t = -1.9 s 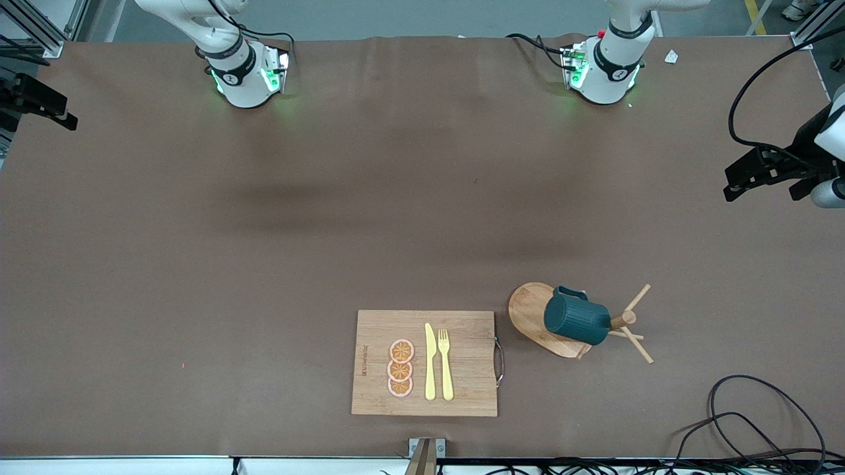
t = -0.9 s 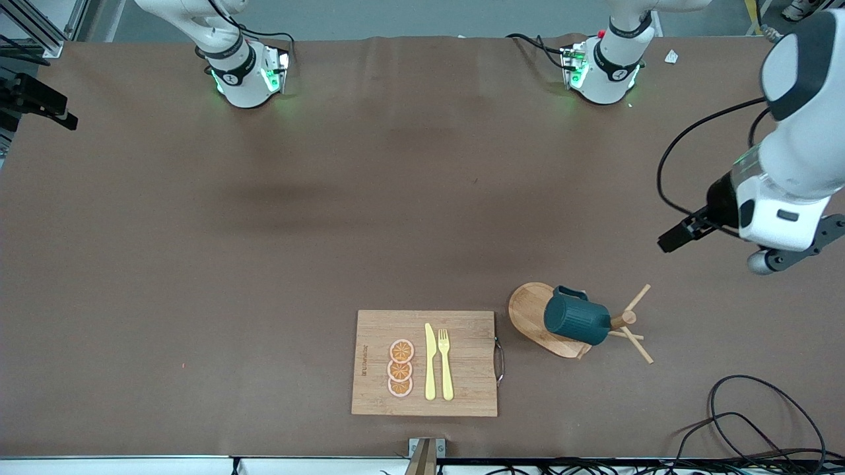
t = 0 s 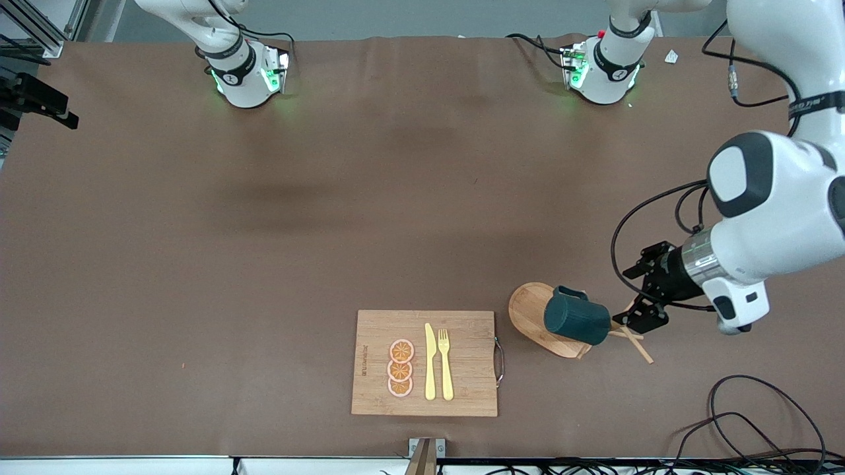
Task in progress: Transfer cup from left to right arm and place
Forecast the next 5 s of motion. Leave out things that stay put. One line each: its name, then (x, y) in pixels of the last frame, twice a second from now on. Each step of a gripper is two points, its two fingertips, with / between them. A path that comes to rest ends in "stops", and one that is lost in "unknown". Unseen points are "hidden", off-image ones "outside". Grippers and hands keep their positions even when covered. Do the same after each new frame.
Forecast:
dark teal cup: (576, 317) (575, 317) (574, 318) (572, 319) (565, 320) (521, 298) (473, 272) (433, 254) (399, 242) (365, 230) (368, 229)
robot's left gripper: (617, 321)/(625, 279) (596, 338)/(600, 296) (582, 346)/(585, 304) (578, 344)/(581, 307) (571, 344)/(574, 307) (544, 331)/(547, 292) (475, 291)/(492, 259) (408, 260)/(439, 242) (366, 236)/(404, 229) (344, 227)/(379, 226) (354, 231)/(385, 231)
robot's right gripper: (19, 125)/(75, 124) (19, 125)/(75, 124) (19, 125)/(75, 124) (19, 125)/(75, 124) (19, 125)/(75, 124) (19, 125)/(75, 124) (18, 125)/(73, 124) (13, 124)/(70, 123) (16, 127)/(72, 126) (13, 144)/(66, 146) (50, 191)/(98, 193)

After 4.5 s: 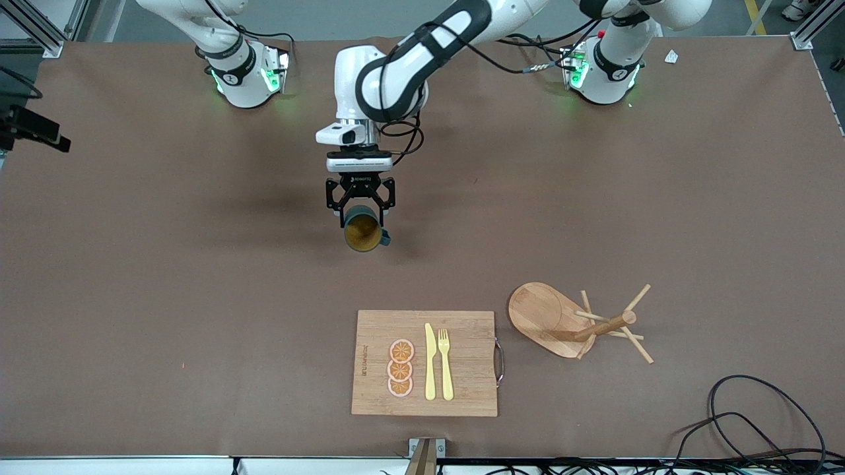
dark teal cup: (363, 230) (369, 229) (374, 228) (379, 223) stops
robot's left gripper: (344, 226)/(379, 226) (354, 231)/(386, 231) (362, 230)/(391, 229) (360, 224)/(393, 222) (366, 211)/(398, 205) (358, 186)/(392, 177) (369, 187)/(411, 179) (423, 213)/(471, 208) (516, 232)/(567, 232) (601, 237)/(655, 238) (674, 230)/(730, 226)
robot's right gripper: (15, 147)/(68, 148) (50, 192)/(98, 194) (76, 216)/(120, 219) (111, 217)/(152, 226) (111, 222)/(151, 233) (134, 217)/(170, 238) (202, 206)/(230, 238) (276, 197)/(289, 236) (345, 184)/(346, 221) (381, 177)/(376, 210) (382, 184)/(375, 216)

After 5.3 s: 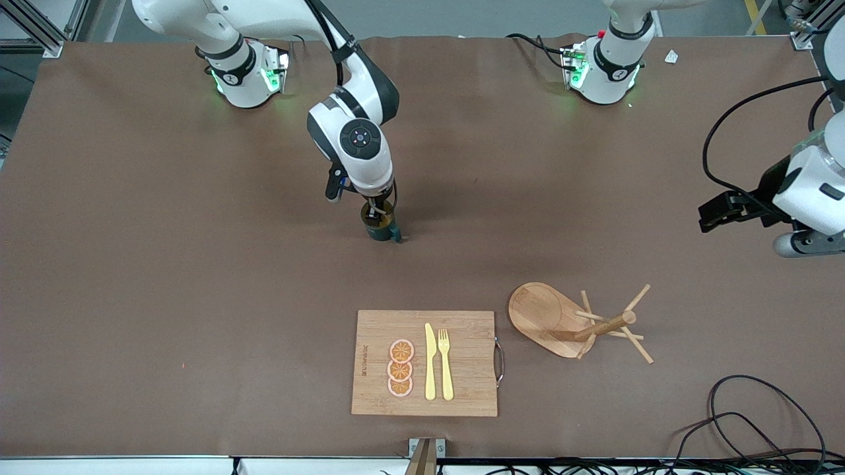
dark teal cup: (380, 220) (380, 223) (374, 224) (341, 228) (271, 231) (201, 241) (178, 249) (174, 255) (177, 260) stops
robot's left gripper: (706, 227)/(762, 222) (726, 223)/(783, 219) (758, 197)/(815, 191) (748, 191)/(804, 186) (735, 190)/(792, 187) (724, 189)/(781, 188) (729, 192)/(787, 191) (730, 192)/(788, 191) (726, 192)/(784, 191) (721, 199)/(778, 198) (725, 200)/(781, 198)
robot's right gripper: (384, 187)/(378, 217) (382, 201)/(382, 207) (369, 206)/(370, 207) (327, 218)/(329, 219) (247, 236)/(249, 236) (173, 252)/(175, 251) (162, 263)/(163, 261) (162, 268)/(162, 266) (170, 272)/(170, 270) (176, 275)/(176, 272) (179, 281)/(179, 255)

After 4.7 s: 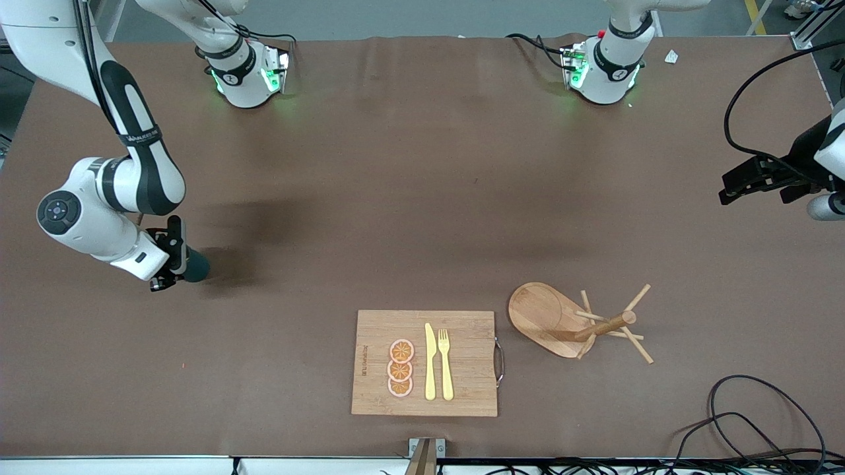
robot's right gripper: (177, 278)/(177, 269) (174, 278)/(177, 243) (151, 255)/(175, 221) (119, 230)/(155, 204) (86, 199)/(132, 193) (43, 169)/(97, 170) (24, 154)/(82, 155) (35, 145)/(87, 147) (35, 133)/(88, 135) stops

